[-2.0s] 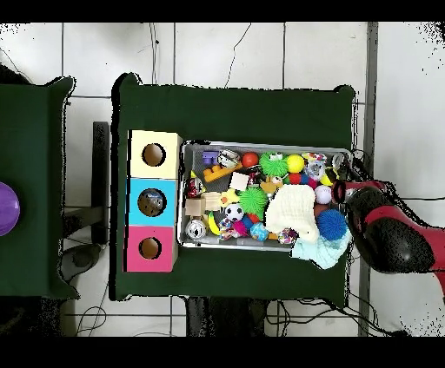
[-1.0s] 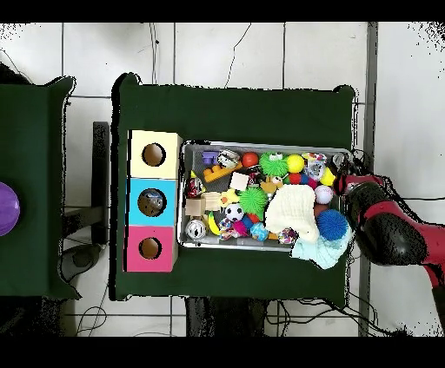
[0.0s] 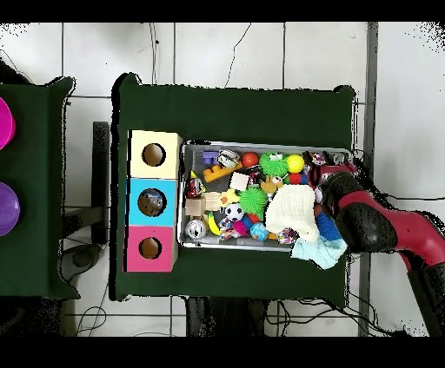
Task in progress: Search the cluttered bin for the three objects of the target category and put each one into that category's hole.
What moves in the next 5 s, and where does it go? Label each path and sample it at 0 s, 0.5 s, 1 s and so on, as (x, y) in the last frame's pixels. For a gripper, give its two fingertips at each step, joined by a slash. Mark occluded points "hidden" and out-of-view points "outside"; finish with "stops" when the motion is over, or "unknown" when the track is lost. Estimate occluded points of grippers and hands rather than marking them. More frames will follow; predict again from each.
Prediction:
gripper: (312, 151)/(325, 150) (319, 160)/(331, 161) (317, 160)/(329, 161) (312, 157)/(324, 157) (315, 155)/(327, 155) (327, 157)/(338, 158) (325, 154)/(336, 156) (314, 153)/(325, 154) (312, 152)/(323, 153) (306, 150)/(316, 151) (310, 148)/(320, 149)

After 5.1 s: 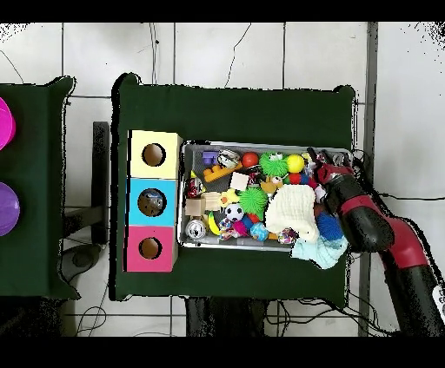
gripper: (315, 148)/(325, 149) (332, 149)/(343, 150) (320, 151)/(331, 152) (311, 155)/(322, 156) (313, 161)/(324, 163) (316, 164)/(326, 166) (319, 165)/(329, 167) (321, 166)/(331, 167) (317, 165)/(327, 166) (307, 159)/(316, 161) (297, 153)/(306, 155)

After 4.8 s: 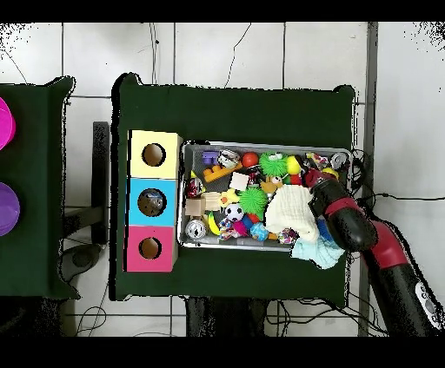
gripper: (300, 156)/(309, 158) (298, 153)/(307, 155) (303, 152)/(312, 155) (307, 159)/(316, 161) (291, 170)/(300, 177) (318, 180)/(324, 191) (348, 203)/(353, 216) (349, 209)/(353, 222) (352, 212)/(353, 225) (357, 206)/(357, 218) (336, 199)/(335, 210)

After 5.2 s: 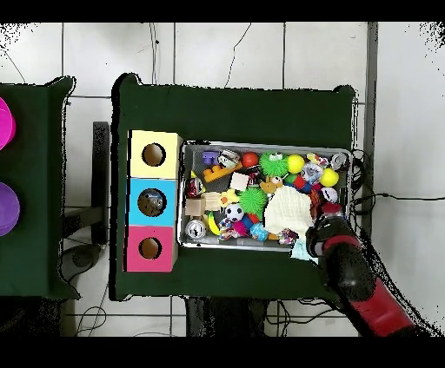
cream cloth: (290, 212) (290, 212) (292, 214) (294, 213) (295, 212) (298, 210) (299, 207) (299, 206) (297, 205) stops
gripper: (326, 196)/(326, 207) (293, 182)/(295, 192) (296, 192)/(297, 202) (307, 194)/(307, 203) (309, 193)/(309, 203) (320, 191)/(320, 200) (326, 186)/(327, 195) (324, 182)/(324, 191) (319, 179)/(319, 187) (318, 170)/(318, 178) (317, 168)/(317, 175)

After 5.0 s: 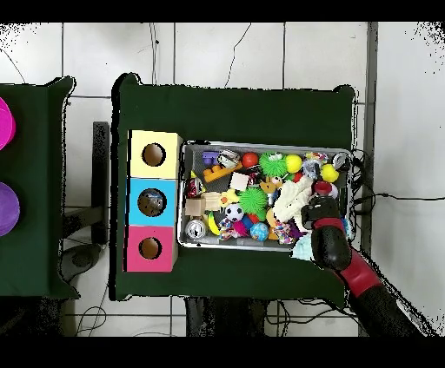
crushed silver can: (311, 168) (311, 166) (309, 163) (309, 162) (309, 160) (311, 161) (309, 161) (301, 161) (293, 161) (286, 162) (284, 161)
gripper: (317, 168)/(317, 175) (318, 169)/(318, 170) (319, 168)/(319, 168) (321, 166)/(321, 166) (320, 162)/(321, 170) (318, 163)/(319, 171) (318, 163)/(319, 171) (316, 158)/(316, 166) (309, 151)/(308, 158) (296, 151)/(295, 158) (290, 153)/(290, 159)

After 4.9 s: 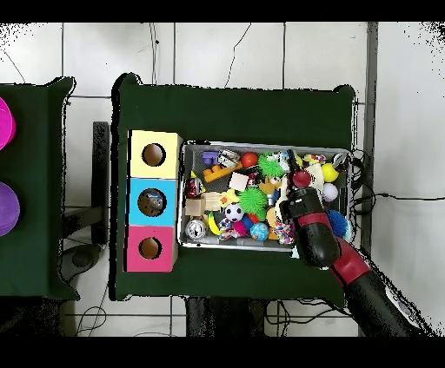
gripper: (291, 153)/(291, 159) (277, 165)/(279, 173) (275, 183)/(279, 193) (287, 187)/(291, 198) (315, 184)/(318, 193) (325, 197)/(327, 205) (302, 201)/(305, 208) (293, 203)/(299, 208) (302, 190)/(308, 193) (309, 183)/(316, 187) (313, 177)/(321, 180)

